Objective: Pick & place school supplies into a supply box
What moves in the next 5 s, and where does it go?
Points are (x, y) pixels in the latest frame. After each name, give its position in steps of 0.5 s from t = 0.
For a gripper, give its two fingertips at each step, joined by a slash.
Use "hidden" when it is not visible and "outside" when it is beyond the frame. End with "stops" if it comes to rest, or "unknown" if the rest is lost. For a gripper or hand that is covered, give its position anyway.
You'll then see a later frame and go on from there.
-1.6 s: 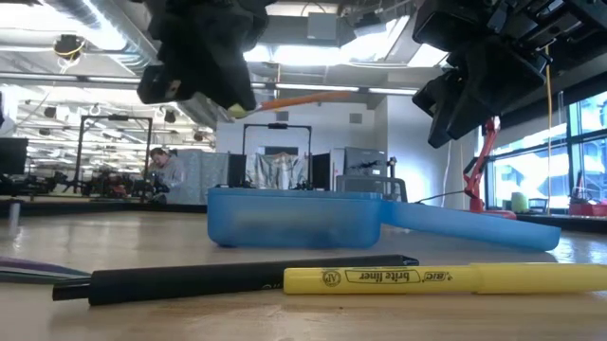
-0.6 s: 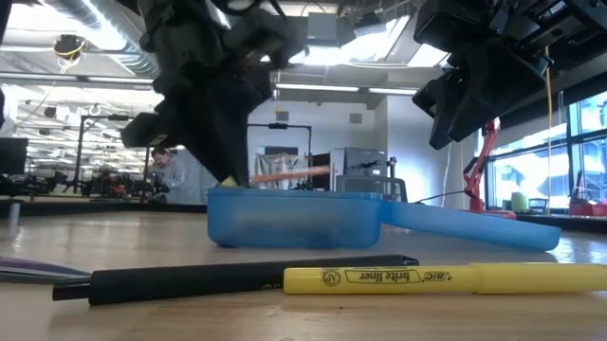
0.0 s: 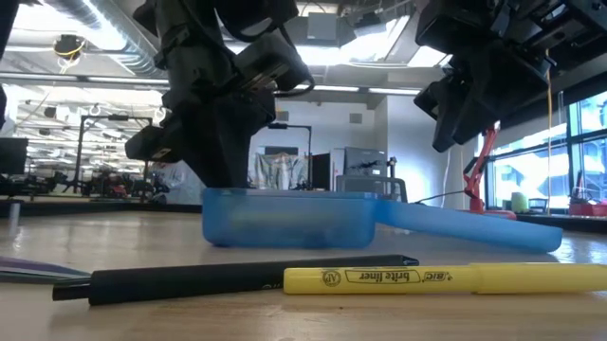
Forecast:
yellow highlighter: (450, 279) (450, 279) (450, 279) (450, 279) (450, 279) (450, 279) (441, 279) (431, 278) (414, 277) (398, 275) (385, 274)
robot's left gripper: (229, 204)/(236, 200) (224, 204)/(235, 198) (238, 163)/(251, 151) (247, 115)/(247, 111) (310, 27)/(301, 10) (272, 8)/outside (250, 17)/outside outside stops
robot's right gripper: (455, 142)/(437, 149) (456, 143)/(438, 150) (454, 141)/(436, 149) (442, 39)/(414, 58) outside/(435, 23) outside/(554, 152) outside/(557, 225) (602, 319)/(537, 290) (548, 307)/(498, 280) (529, 297)/(497, 280) (521, 331)/(496, 311)

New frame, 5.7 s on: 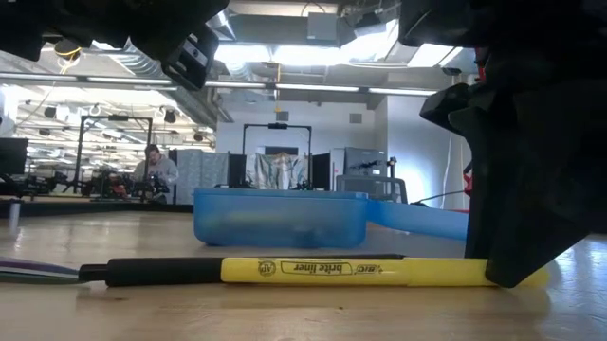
yellow highlighter: (384, 272) (380, 278) (376, 284) (378, 285) (381, 278) (362, 242) (334, 201) (300, 161) (279, 148) (278, 171) (275, 176)
robot's left gripper: outside outside outside outside outside outside outside (229, 3)/outside (267, 65)/(261, 50) (275, 121)/(270, 115) (286, 141)/(282, 135)
robot's right gripper: outside/(517, 325) (508, 295)/(483, 279) (516, 295)/(490, 279) (533, 300)/(504, 284) (558, 312)/(493, 277) (565, 306)/(480, 264) (535, 254)/(458, 225) (427, 173)/(404, 156) (339, 160)/(327, 144) (334, 171)/(311, 156) (324, 171)/(301, 155)

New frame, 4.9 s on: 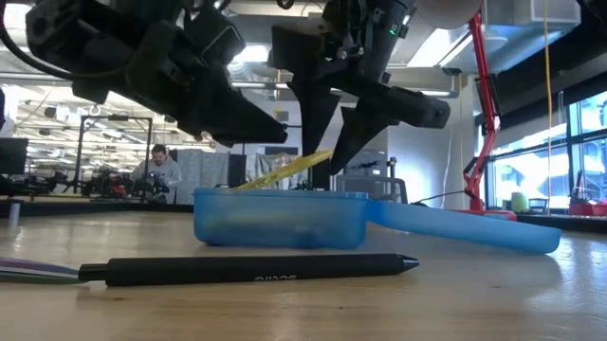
yellow highlighter: (277, 174) (266, 184) (259, 195) (264, 207) (269, 219) (269, 219) (269, 219) hidden hidden hidden (269, 219)
black pen: (249, 269) (249, 269) (249, 269) (249, 269) (249, 269) (249, 269) (249, 269) (249, 268) (253, 265) (251, 245) (288, 159)
robot's left gripper: (286, 138)/(282, 133) (284, 147)/(279, 142) (282, 182)/(280, 178) (275, 146)/(269, 138) (216, 99)/(204, 87) (176, 28)/(154, 7) (179, 29)/(157, 9) (179, 31)/(157, 10) (179, 31)/(157, 10) (179, 31)/(158, 11) (170, 25)/(147, 3)
robot's right gripper: (333, 172)/(309, 157) (313, 169)/(292, 152) (303, 166)/(283, 150) (314, 150)/(297, 138) (234, 15)/(218, 35) (170, 115)/(173, 119) (164, 196)/(172, 187) (143, 294)/(160, 270) (185, 313)/(188, 303) (174, 273)/(177, 266) (208, 141)/(204, 141)

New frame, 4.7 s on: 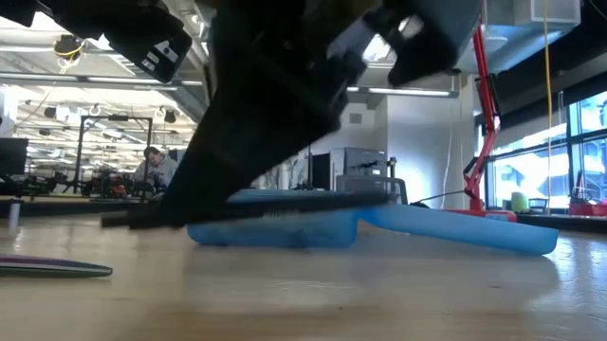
black pen: (250, 209) (313, 125) (307, 155) (290, 160) (277, 180) (273, 214) hidden hidden hidden hidden hidden
robot's left gripper: (178, 31)/(157, 11) (171, 26)/(148, 2) (171, 26)/(149, 2) (171, 26)/(149, 3) (172, 27)/(149, 3) (172, 27)/(149, 3) (172, 26)/(150, 3) (174, 25)/(152, 1) (205, 48)/(177, 12) (215, 40)/outside (69, 79)/(8, 39)
robot's right gripper: (168, 225)/(171, 221) (266, 140)/(258, 138) (283, 176)/(275, 173) (263, 176)/(255, 174) (246, 168)/(238, 167) (261, 223)/(253, 220) (267, 227)/(253, 221) (281, 204)/(258, 193) (313, 135)/(300, 134) (439, 99)/(414, 103) (455, 96)/(440, 100)

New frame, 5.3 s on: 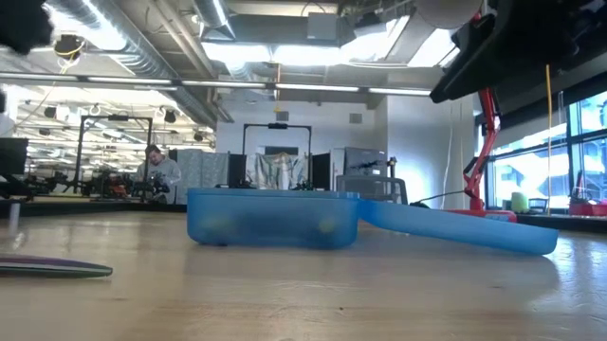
purple-handled scissors: (38, 266) (33, 267) (43, 221) (134, 165) (240, 149) (269, 177) (249, 195) (243, 200) (246, 193) stops
blue plastic supply box: (273, 219) (273, 219) (273, 219) (273, 219) (273, 219) (271, 219) (259, 219) stops
robot's left gripper: outside outside outside (55, 119)/(56, 112) (235, 148)/(242, 142) (249, 195)/(257, 190) (232, 207)/(242, 203) (233, 207)/(249, 200) (238, 179)/(261, 164) (177, 155)/(191, 154) (170, 210)/(182, 211)
robot's right gripper: (445, 97)/(432, 100) (443, 95)/(430, 99) (444, 95)/(430, 99) (446, 97)/(431, 100) (448, 98)/(433, 101) (456, 100)/(438, 104) (459, 99)/(440, 104) (478, 98)/(453, 106) (479, 96)/(455, 107) (475, 126)/(471, 139) (541, 185)/(545, 186)

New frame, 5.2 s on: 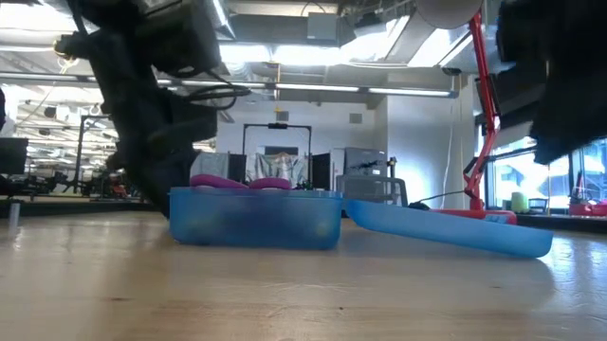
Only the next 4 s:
purple-handled scissors: (245, 189) (245, 189) (245, 189) (242, 189) (241, 195) (283, 202) (298, 202) (313, 202) (328, 203)
blue plastic supply box: (256, 219) (256, 219) (256, 219) (260, 219) (263, 220) (331, 223) (337, 223) (332, 222) (325, 222)
robot's left gripper: (176, 218)/(187, 218) (217, 202)/(225, 205) (256, 191)/(260, 187) (249, 218)/(252, 215) (246, 224)/(249, 222) (237, 232)/(239, 229) (233, 224)/(234, 221) (234, 206)/(235, 203) (246, 171)/(245, 165)
robot's right gripper: (534, 157)/(539, 173) (605, 72)/outside (561, 143)/(589, 223) (443, 245)/(475, 291) (442, 250)/(473, 272) (468, 268)/(495, 279) (545, 280)/(559, 275) (536, 275)/(549, 268) (506, 259)/(516, 249)

